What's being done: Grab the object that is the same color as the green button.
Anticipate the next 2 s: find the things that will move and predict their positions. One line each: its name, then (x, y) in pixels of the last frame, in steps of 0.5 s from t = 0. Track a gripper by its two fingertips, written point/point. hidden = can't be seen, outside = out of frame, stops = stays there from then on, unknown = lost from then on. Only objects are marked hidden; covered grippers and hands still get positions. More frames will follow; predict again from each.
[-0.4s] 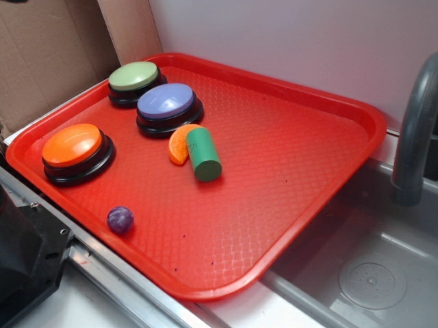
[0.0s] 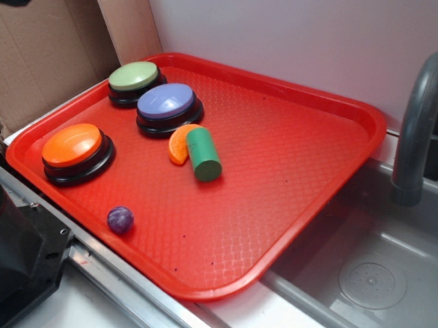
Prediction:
robot's right gripper: outside/(25, 6) (27, 53)/(84, 47) (107, 116)/(167, 99) (168, 161)/(222, 147) (189, 165)/(233, 153)

